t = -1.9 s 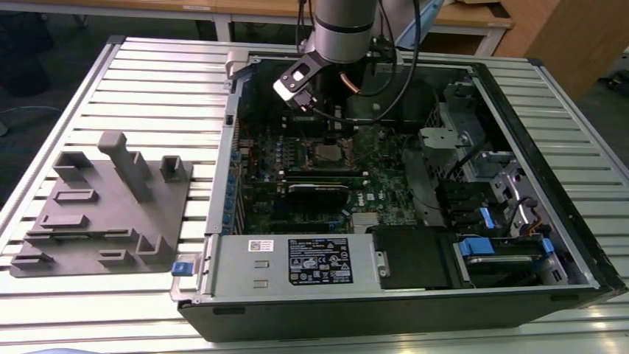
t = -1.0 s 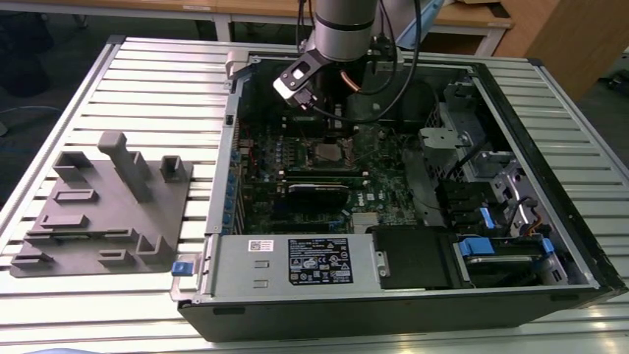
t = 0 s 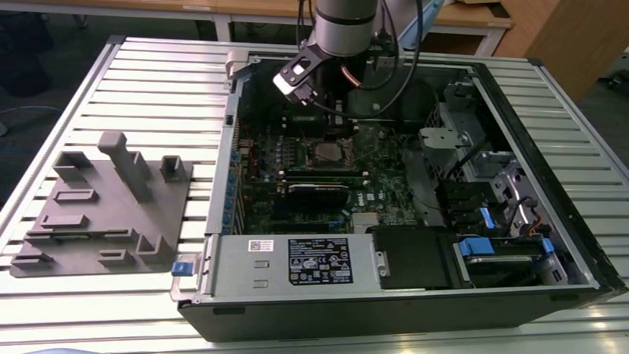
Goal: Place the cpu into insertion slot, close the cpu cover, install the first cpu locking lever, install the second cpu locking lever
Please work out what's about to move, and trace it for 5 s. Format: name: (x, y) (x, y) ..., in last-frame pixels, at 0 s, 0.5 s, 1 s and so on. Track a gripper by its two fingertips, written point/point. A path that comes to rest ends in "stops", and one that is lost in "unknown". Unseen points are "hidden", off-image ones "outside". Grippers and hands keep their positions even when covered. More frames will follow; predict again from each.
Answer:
gripper: (331, 140)/(331, 140) (331, 140)/(331, 140) (331, 140)/(331, 139) (331, 139)/(331, 139) (331, 139)/(331, 139) (332, 137)/(332, 137) (332, 134)/(332, 134) (333, 130)/(333, 130) stops

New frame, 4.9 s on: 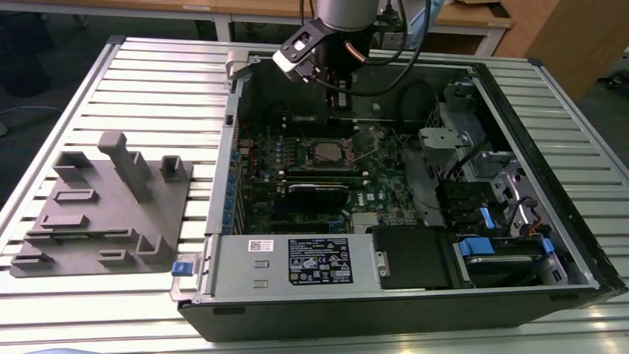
gripper: (334, 126)/(334, 126) (334, 126)/(334, 126) (335, 126)/(335, 126) (337, 126)/(337, 126) (341, 126)/(341, 126) (345, 126)/(345, 126) (348, 126)/(348, 126) (351, 126)/(351, 126) (355, 126)/(355, 126) (360, 127)/(360, 126) (363, 127)/(363, 126)

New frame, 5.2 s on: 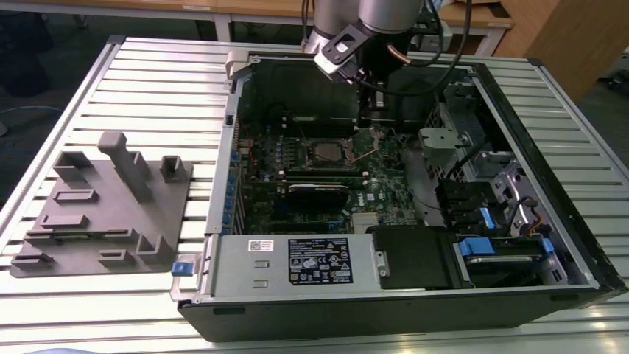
gripper: (364, 127)/(364, 127) (368, 127)/(368, 127) (373, 127)/(373, 127) (380, 127)/(380, 127) (385, 127)/(384, 127) (389, 127)/(389, 127) (393, 127)/(393, 127) (393, 127)/(393, 127) (393, 128)/(393, 128) (393, 130)/(393, 130) (392, 133)/(392, 133)

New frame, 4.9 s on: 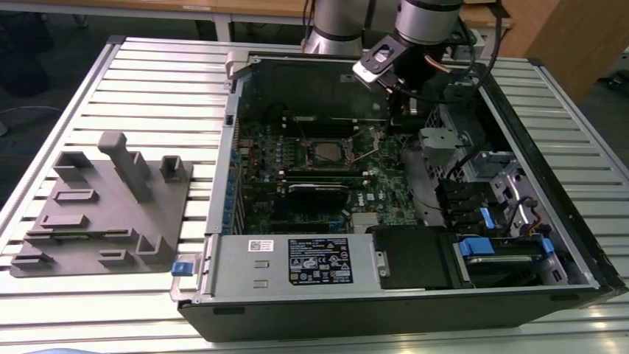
metal cpu cover: (365, 145) (365, 145) (365, 145) (365, 145) (365, 145) (365, 145) (365, 145) (365, 145) (361, 143) (356, 141) (352, 140)
gripper: (392, 133)/(392, 133) (391, 136)/(391, 135) (390, 139)/(390, 139) (389, 142)/(389, 142) (389, 143)/(389, 143) (389, 143)/(389, 143) (389, 143)/(389, 143) (386, 143)/(386, 143) (380, 143)/(380, 143) (372, 143)/(372, 143) (364, 143)/(364, 143)

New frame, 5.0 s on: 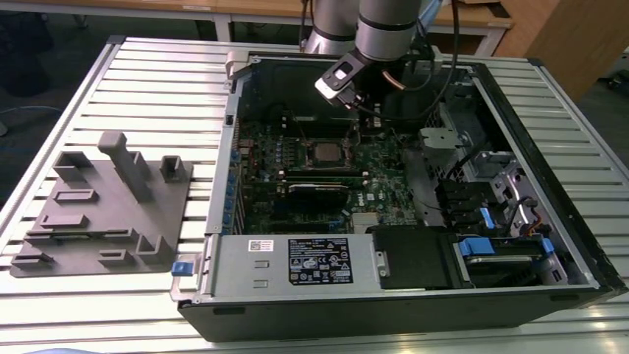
metal cpu cover: (352, 140) (346, 139) (338, 143) (328, 150) stops
gripper: (364, 143)/(364, 143) (357, 143)/(357, 142) (352, 142)/(352, 142) (352, 142)/(352, 142) (351, 143)/(351, 142) (350, 143)/(350, 142) (347, 143)/(347, 143) (336, 143)/(336, 143) (327, 144)/(327, 144) (322, 146)/(322, 145) (321, 146)/(321, 145)

